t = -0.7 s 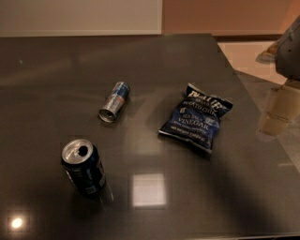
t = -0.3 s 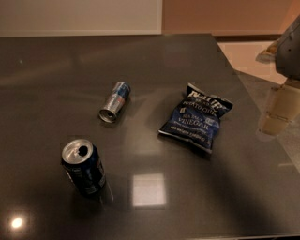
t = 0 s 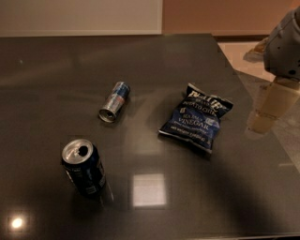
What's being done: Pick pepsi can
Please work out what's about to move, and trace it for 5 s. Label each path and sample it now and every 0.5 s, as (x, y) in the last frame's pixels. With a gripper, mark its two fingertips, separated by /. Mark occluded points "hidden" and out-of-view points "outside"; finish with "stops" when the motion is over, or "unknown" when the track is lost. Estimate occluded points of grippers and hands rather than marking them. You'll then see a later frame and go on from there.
dark blue Pepsi can: (84, 167) (84, 167) (84, 167) (84, 167) (84, 167) (84, 167) (84, 167) (84, 167) (83, 167) (82, 161) (88, 150)
robot gripper: (253, 136)/(245, 58) (227, 137)/(214, 59) (195, 145)/(179, 71) (164, 157)/(145, 85) (143, 168)/(122, 96) (123, 179)/(99, 107) (112, 187)/(85, 115) (102, 188)/(75, 125) (87, 181)/(70, 144) (84, 173)/(73, 141) (90, 159)/(79, 127)

